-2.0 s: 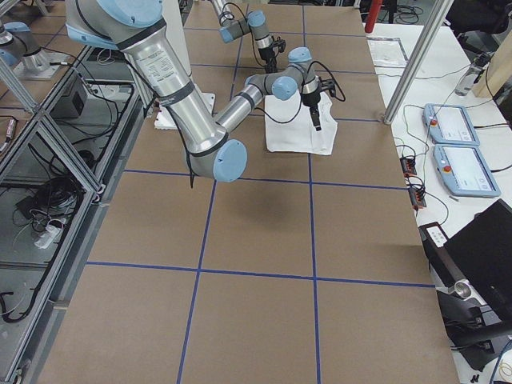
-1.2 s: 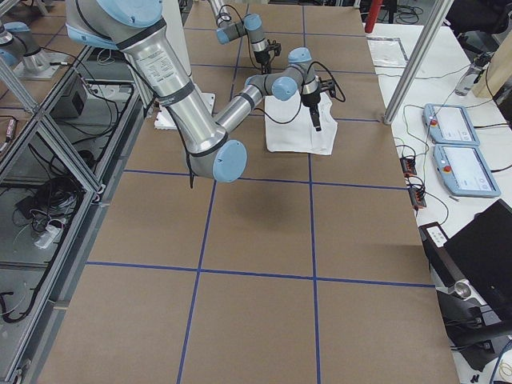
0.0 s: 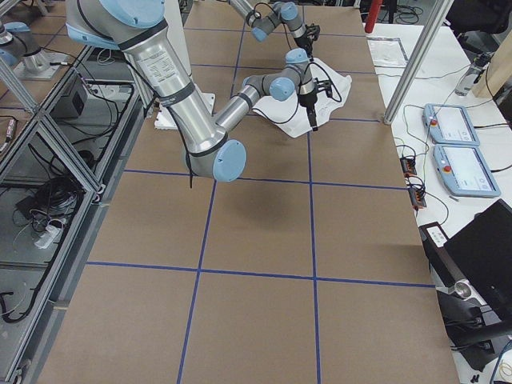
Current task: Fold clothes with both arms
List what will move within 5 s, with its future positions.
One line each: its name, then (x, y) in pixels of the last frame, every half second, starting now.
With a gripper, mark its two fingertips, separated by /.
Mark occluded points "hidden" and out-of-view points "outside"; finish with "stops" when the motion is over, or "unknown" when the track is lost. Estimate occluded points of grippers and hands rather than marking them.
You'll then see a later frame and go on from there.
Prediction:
white shirt: (302, 97) (314, 96) (319, 95) (319, 95) (319, 95) (319, 95) (319, 95) (313, 101) (308, 107) (305, 111) (303, 114)
robot's left gripper: (312, 62)/(312, 62) (344, 66)/(344, 66) (349, 65)/(347, 69) (346, 57)/(342, 66) (345, 57)/(342, 66) (345, 57)/(341, 66) (344, 58)/(341, 67) stops
robot's right gripper: (314, 118)/(315, 131) (312, 117)/(314, 130) (314, 115)/(315, 128) (321, 109)/(320, 122) (319, 111)/(319, 123) (321, 112)/(320, 121) (321, 117)/(321, 118) (318, 113)/(318, 114) (292, 124)/(292, 125) (286, 128)/(286, 131) (293, 108)/(293, 118)

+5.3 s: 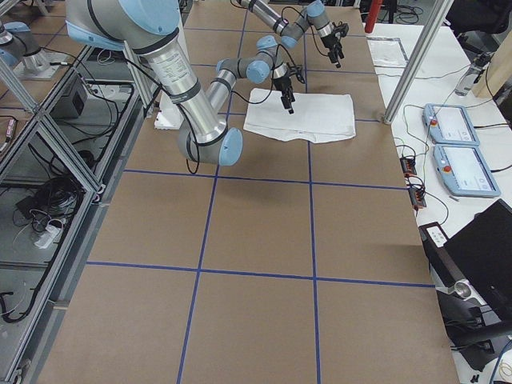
robot's right gripper: (293, 103)/(292, 114) (274, 106)/(273, 116) (266, 113)/(265, 122) (263, 118)/(262, 127) (262, 121)/(262, 130) (259, 130)/(259, 138) (256, 138)/(257, 146) (261, 126)/(262, 136) (273, 118)/(274, 129) (279, 127)/(280, 137) (281, 134)/(283, 142)

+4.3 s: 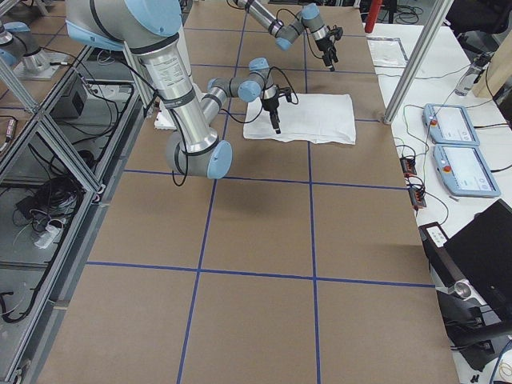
robot's left gripper: (336, 64)/(333, 72) (336, 64)/(333, 72) (336, 64)/(332, 72) (334, 65)/(329, 73) (309, 68)/(304, 73) (273, 69)/(269, 72) (252, 81)/(251, 88) (255, 85)/(254, 92) (256, 87)/(256, 94) (256, 90)/(256, 95) (257, 92)/(257, 96)
robot's right gripper: (278, 124)/(279, 134) (280, 131)/(281, 140) (285, 142)/(287, 150) (284, 134)/(287, 144) (277, 119)/(278, 132) (265, 126)/(264, 142) stops

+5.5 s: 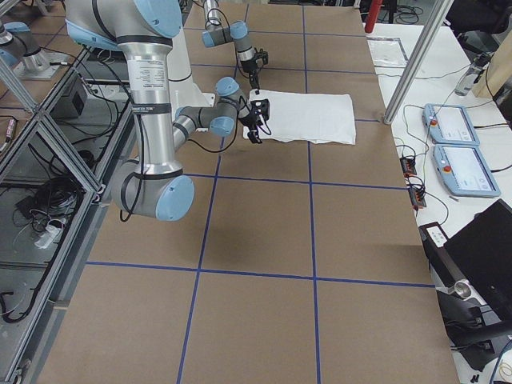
robot's right gripper: (262, 126)/(261, 143) (261, 126)/(261, 142) (261, 126)/(261, 142) (261, 126)/(260, 143) (259, 126)/(257, 142) (254, 114)/(245, 127) (254, 116)/(243, 128) (255, 120)/(245, 130) (255, 121)/(245, 132) (256, 121)/(247, 130) (259, 120)/(253, 125)

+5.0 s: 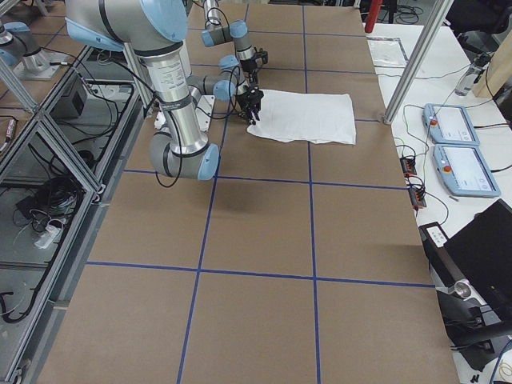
white shirt: (302, 117) (296, 115) (289, 113) (272, 111) (274, 112) (277, 113) (281, 115) (283, 117) stops
robot's left gripper: (258, 93)/(258, 94) (257, 93)/(257, 93) (247, 77)/(247, 77) (240, 59)/(240, 59) (260, 60)/(260, 60) (282, 66)/(281, 66) (297, 79)/(297, 79) (307, 93)/(307, 93) (308, 95)/(308, 95) (311, 75)/(309, 82) (312, 64)/(307, 72)
robot's right gripper: (259, 120)/(254, 125) (258, 122)/(257, 123) (245, 99)/(243, 100) (237, 89)/(236, 90) (249, 90)/(248, 92) (269, 93)/(268, 94) (288, 105)/(287, 106) (294, 114)/(294, 116) (296, 115)/(294, 117) (296, 100)/(291, 110) (284, 100)/(280, 112)

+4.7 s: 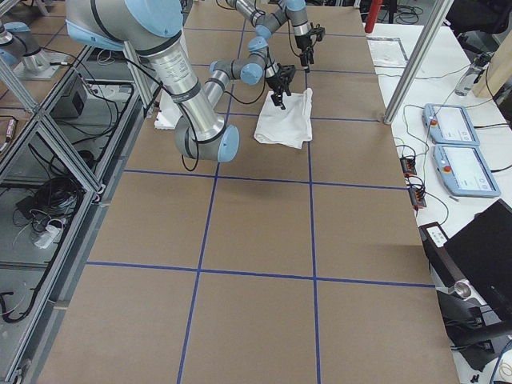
robot's left gripper: (312, 66)/(308, 74) (311, 64)/(307, 72) (311, 64)/(307, 72) (311, 65)/(307, 73) (302, 80)/(302, 89) (299, 95)/(300, 104) (312, 97)/(316, 106) (330, 85)/(335, 94) (328, 81)/(332, 90) (314, 53)/(312, 62) (311, 18)/(305, 27)
robot's right gripper: (290, 97)/(284, 110) (288, 104)/(285, 116) (312, 119)/(311, 130) (335, 131)/(334, 141) (335, 123)/(336, 134) (329, 122)/(330, 135) (328, 123)/(330, 136) (328, 124)/(330, 136) (326, 123)/(327, 136) (313, 122)/(317, 137) (305, 145)/(312, 162)

